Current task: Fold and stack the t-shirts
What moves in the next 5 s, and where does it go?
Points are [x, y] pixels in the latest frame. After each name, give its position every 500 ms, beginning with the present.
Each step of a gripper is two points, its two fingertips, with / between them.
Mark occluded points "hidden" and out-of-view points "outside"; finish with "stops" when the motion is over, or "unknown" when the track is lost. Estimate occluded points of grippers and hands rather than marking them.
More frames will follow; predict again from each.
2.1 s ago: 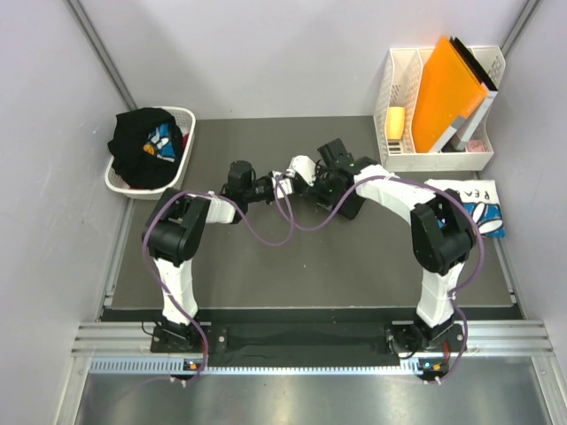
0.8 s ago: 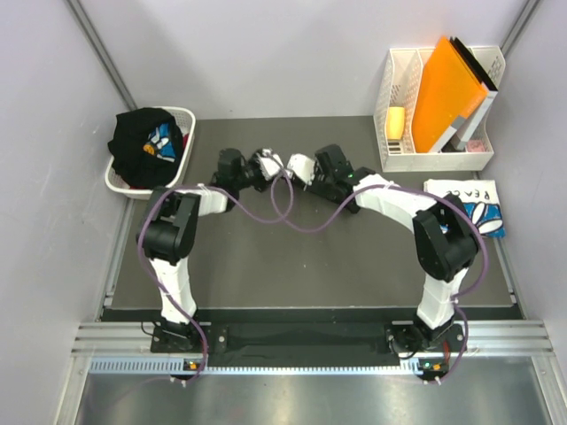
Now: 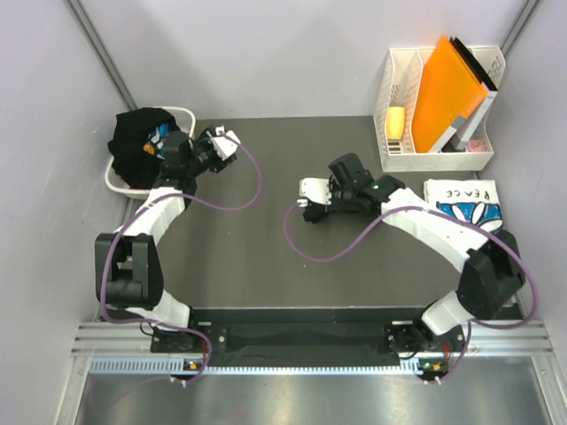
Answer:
folded black t-shirt: [347, 195] [392, 203] [437, 211] [454, 190] [464, 162] [478, 179] [483, 180] [484, 167] [476, 181] [471, 197] [466, 211]
robot's left gripper: [223, 136]/[234, 150] [234, 158]/[242, 174] [235, 164]/[241, 180] [236, 166]/[242, 182] [236, 168]/[241, 184] [234, 169]/[240, 185] [235, 167]/[240, 183] [239, 169]/[244, 185] stops
robot's right gripper: [348, 194]/[348, 193] [399, 171]/[399, 170] [442, 186]/[442, 185] [462, 188]/[463, 187] [478, 139]/[478, 138] [498, 163]/[498, 162] [498, 161]/[499, 160] [504, 127]/[505, 127] [455, 223]/[455, 222] [455, 236]/[456, 230] [456, 244]/[464, 229]

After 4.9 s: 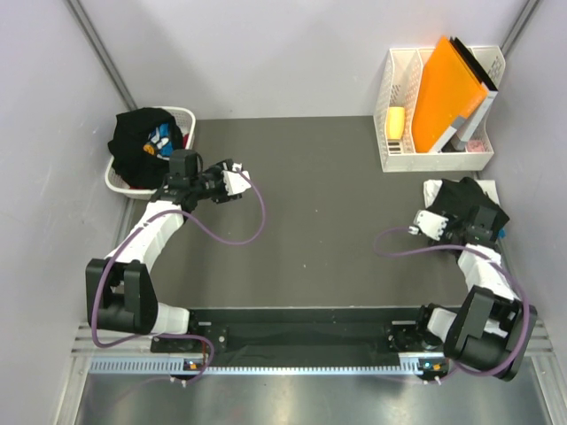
folded black t-shirt: [466, 211] [468, 212] [469, 214] [470, 214] [470, 214] [471, 213] [472, 211] [472, 207] [472, 199] [467, 195] [464, 198]
robot's right gripper: [456, 243]/[463, 229] [452, 246]/[467, 227] [447, 261]/[464, 243] [457, 251]/[478, 234] [461, 261]/[483, 245] [477, 248]/[481, 246] [486, 240]/[487, 239] [494, 226]/[494, 225] [494, 194]/[495, 193] [479, 194]/[480, 193] [482, 202]/[482, 201]

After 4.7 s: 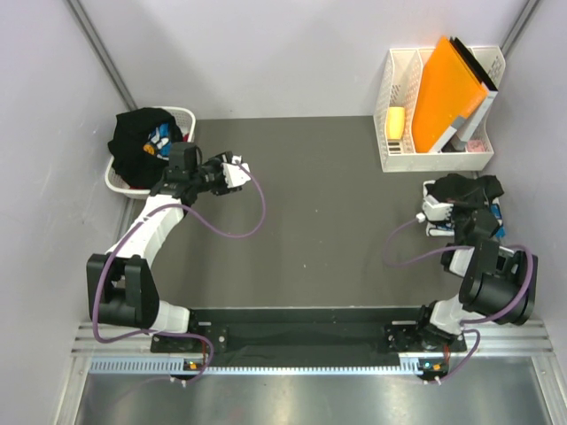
folded black t-shirt: [465, 195] [462, 200] [461, 204] [461, 205] [462, 205] stops
robot's left gripper: [237, 163]/[241, 179] [236, 161]/[241, 178] [236, 160]/[241, 177] [236, 160]/[241, 177] [236, 160]/[241, 176] [235, 161]/[240, 177] [235, 162]/[240, 177] [235, 160]/[241, 176] [228, 148]/[238, 167] [198, 140]/[222, 163] [170, 138]/[205, 152]
robot's right gripper: [482, 190]/[482, 189] [473, 224]/[481, 210] [474, 214]/[500, 197] [443, 218]/[466, 212] [453, 205]/[453, 205] [451, 216]/[451, 216] [456, 219]/[456, 219] [454, 221]/[454, 221] [446, 202]/[472, 188] [454, 183]/[492, 168] [454, 173]/[495, 159]

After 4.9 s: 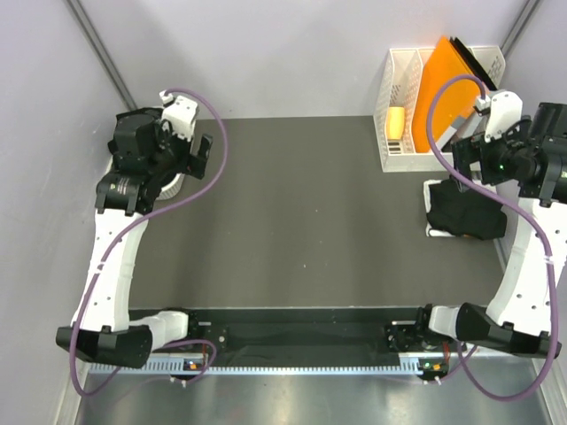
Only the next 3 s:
robot's left gripper: [174, 140]/[208, 154] [156, 139]/[193, 147] [150, 137]/[188, 142] [159, 140]/[196, 146] [172, 159]/[206, 168] [172, 167]/[206, 175] [159, 160]/[195, 166]
robot's right gripper: [454, 173]/[496, 159] [448, 172]/[488, 159] [439, 169]/[476, 156] [440, 187]/[475, 167] [447, 206]/[482, 184] [443, 175]/[483, 162] [429, 193]/[465, 180]

